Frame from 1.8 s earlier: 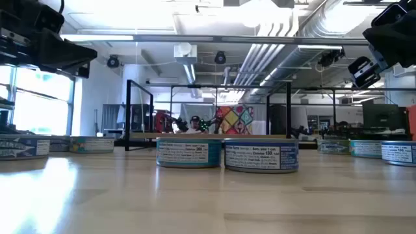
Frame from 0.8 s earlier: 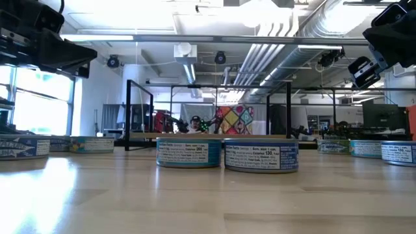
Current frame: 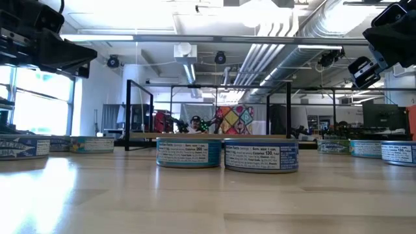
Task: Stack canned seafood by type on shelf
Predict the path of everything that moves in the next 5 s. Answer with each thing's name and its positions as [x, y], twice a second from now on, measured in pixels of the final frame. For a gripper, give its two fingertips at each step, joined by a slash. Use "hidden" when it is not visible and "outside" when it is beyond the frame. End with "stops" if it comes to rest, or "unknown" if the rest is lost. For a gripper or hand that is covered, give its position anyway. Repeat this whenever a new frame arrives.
dark blue tuna can: [261, 155] [261, 155] [261, 155] [261, 155] [261, 155] [261, 155] [261, 155] [261, 155] [261, 155] [248, 153] [237, 150]
robot's left gripper: [96, 55]/[95, 55] [96, 55]/[95, 55] [96, 55]/[95, 55] [96, 55]/[95, 55] [97, 40]/[97, 40] [98, 37]/[97, 37] [98, 36]/[97, 35] [98, 30]/[97, 30] [98, 30]/[97, 30] [100, 30]/[99, 30] [102, 33]/[102, 33]
robot's right gripper: [367, 36]/[367, 36] [367, 35]/[367, 35] [367, 35]/[367, 35] [367, 35]/[367, 35] [347, 37]/[347, 37] [333, 13]/[333, 13] [275, 8]/[275, 8] outside [271, 103]/[268, 107] [252, 140]/[250, 137] [266, 121]/[264, 119]

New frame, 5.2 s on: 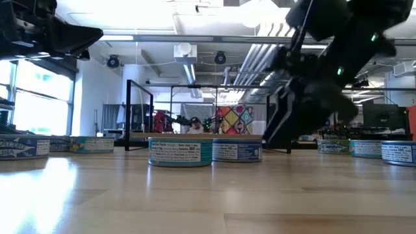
dark blue tuna can: [237, 150] [217, 150] [219, 150] [236, 149] [274, 149] [274, 149] [262, 151] [242, 155] [241, 156] [243, 154] [244, 151]
teal seafood can: [181, 152] [180, 152] [179, 152] [176, 152] [176, 152] [176, 152] [175, 152] [175, 152] [171, 152] [163, 151] [156, 150]
robot's left gripper: [103, 33]/[102, 32] [101, 20]/[101, 19] [102, 20]/[101, 20] [102, 24]/[102, 24] [104, 27]/[103, 27] [108, 32]/[107, 32] [108, 35]/[108, 34] [108, 35]/[108, 34] [110, 36]/[110, 36] stops
robot's right gripper: [268, 146]/[264, 141] [233, 127]/[228, 120] [219, 139]/[218, 137] [251, 141]/[252, 141] [255, 122]/[255, 122] [298, 132]/[297, 130] [293, 142]/[293, 140] [246, 106]/[244, 111] [225, 115]/[220, 116] [217, 150]/[215, 151] [254, 104]/[254, 104]

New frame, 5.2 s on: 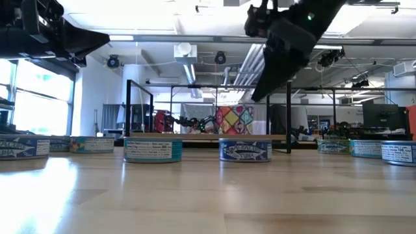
dark blue tuna can: [245, 150] [242, 150] [248, 149] [251, 149] [253, 149] [254, 150] [254, 149] [254, 149] [246, 142] [244, 139] [242, 139]
robot's right gripper: [254, 100]/[255, 101] [240, 153]/[237, 144] [258, 153]/[258, 152] [257, 125]/[257, 125] [253, 115]/[253, 115] [253, 126]/[250, 122] [268, 158]/[268, 157] [253, 144]/[253, 144] [240, 122]/[240, 122] stops

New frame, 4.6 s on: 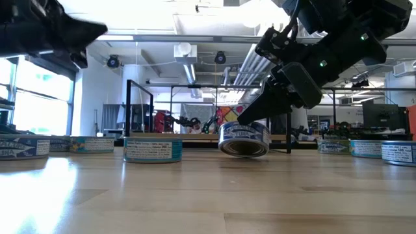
dark blue tuna can: [244, 139] [242, 139] [240, 139] [239, 140] [239, 140] [240, 143] [244, 147] [245, 149] [250, 149] [250, 144] [251, 139]
robot's left gripper: [107, 27]/[107, 27] [113, 38]/[113, 38] [136, 64]/[133, 63] [188, 96]/[183, 106] [204, 114]/[198, 126] [219, 115]/[211, 130] [227, 121]/[221, 136] [232, 125]/[219, 139] [244, 147]/[238, 152] [240, 139]/[240, 139] [247, 122]/[247, 122]
robot's right gripper: [239, 120]/[239, 120] [238, 120]/[238, 120] [234, 122]/[234, 122] [231, 125]/[231, 125] [231, 125]/[231, 125] [222, 114]/[222, 114] [218, 108]/[218, 108] [254, 92]/[254, 92] [271, 73]/[271, 73] [275, 80]/[275, 81] [270, 121]/[260, 104]

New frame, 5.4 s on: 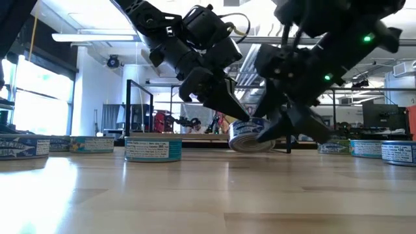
dark blue tuna can: [252, 135] [243, 140] [231, 146] [233, 147] [250, 148] [249, 148] [235, 149] [237, 149] [240, 149] stops
robot's left gripper: [248, 120]/[248, 120] [241, 93]/[241, 93] [230, 119]/[230, 119] [245, 142]/[245, 142] [239, 124]/[239, 124] [222, 156]/[222, 156] [200, 147]/[200, 147] [199, 162]/[199, 162] [222, 145]/[222, 145] [219, 123]/[219, 123] [237, 130]/[229, 137]
robot's right gripper: [257, 138]/[253, 119] [253, 131]/[253, 131] [274, 135]/[275, 135] [292, 120]/[293, 119] [284, 128]/[287, 127] [269, 156]/[271, 155] [290, 162]/[290, 162] [265, 150]/[266, 150] [273, 160]/[274, 160] [286, 146]/[286, 146] [282, 144]/[283, 144]

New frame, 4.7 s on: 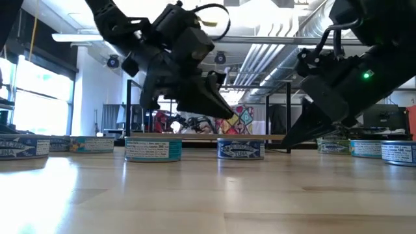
dark blue tuna can: [241, 149] [241, 149] [237, 148] [240, 148] [248, 139] [255, 131] [253, 129] [237, 101] [242, 121] [257, 126] [258, 128]
robot's left gripper: [233, 118]/[231, 119] [236, 135]/[227, 143] [225, 147]/[224, 147] [233, 140]/[233, 140] [247, 120]/[247, 120] [250, 112]/[250, 112] [249, 109]/[248, 108] [190, 73]/[189, 73] [153, 47]/[153, 47] [141, 64]/[141, 64] [143, 58]/[143, 58]
robot's right gripper: [283, 143]/[284, 143] [282, 143]/[282, 143] [257, 114]/[257, 115] [256, 116]/[258, 115] [259, 126]/[255, 114] [259, 140]/[254, 121] [253, 128]/[252, 119] [233, 96]/[234, 89] [236, 118]/[237, 114] [249, 127]/[250, 120] [253, 125]/[255, 115]

